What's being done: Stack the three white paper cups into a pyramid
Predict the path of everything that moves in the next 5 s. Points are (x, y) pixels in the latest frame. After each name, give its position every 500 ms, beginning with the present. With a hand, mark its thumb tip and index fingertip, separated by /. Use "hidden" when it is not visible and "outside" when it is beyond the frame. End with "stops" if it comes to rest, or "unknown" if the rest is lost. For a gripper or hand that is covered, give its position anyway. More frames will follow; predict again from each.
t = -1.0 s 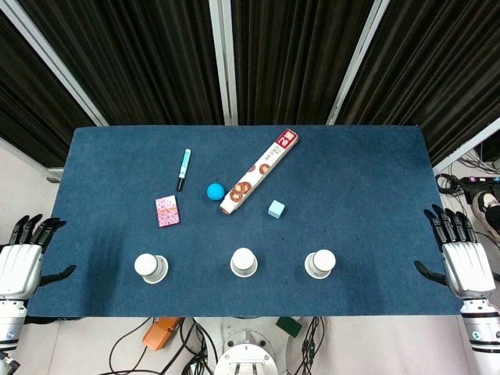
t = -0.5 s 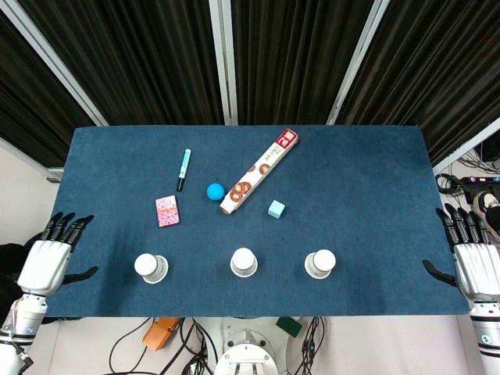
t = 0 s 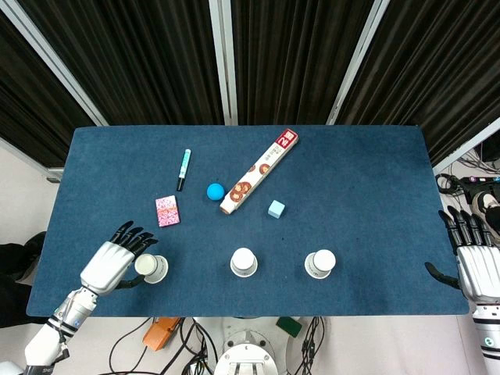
white paper cup: (151, 268) (151, 268) (156, 266) (179, 263) (212, 260) (223, 261) stops
left robot hand: (143, 277)/(157, 241) (142, 278)/(153, 247) (145, 277)/(155, 250) (167, 272)/(179, 246) (201, 269)/(216, 243) (213, 268)/(228, 243) (212, 270)/(229, 242) (195, 269)/(216, 233) (175, 264)/(189, 223) (162, 263)/(172, 221) (152, 260)/(160, 217)
right robot hand: (427, 263)/(440, 212) (423, 262)/(436, 210) (422, 262)/(434, 210) (424, 262)/(437, 211) (427, 264)/(440, 212) (426, 266)/(440, 213) (424, 266)/(438, 214) (399, 272)/(402, 220) (360, 278)/(348, 232) (341, 273)/(326, 241) (330, 270)/(316, 247)

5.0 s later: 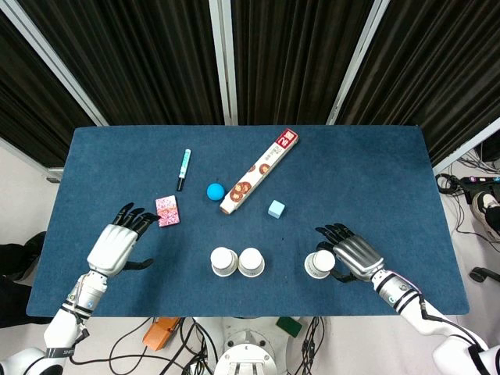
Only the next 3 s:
white paper cup: (320, 264) (304, 242) (245, 250) (234, 254) stops
left robot hand: (152, 260)/(160, 217) (134, 257)/(138, 213) (124, 258)/(125, 213) (125, 257)/(125, 213) (125, 255)/(125, 212) (115, 254)/(114, 210) (89, 251)/(81, 207)
right robot hand: (330, 270)/(316, 247) (320, 252)/(304, 227) (261, 255)/(241, 230) (246, 258)/(226, 235) (243, 257)/(221, 233) (268, 248)/(243, 213) (351, 229)/(345, 180)

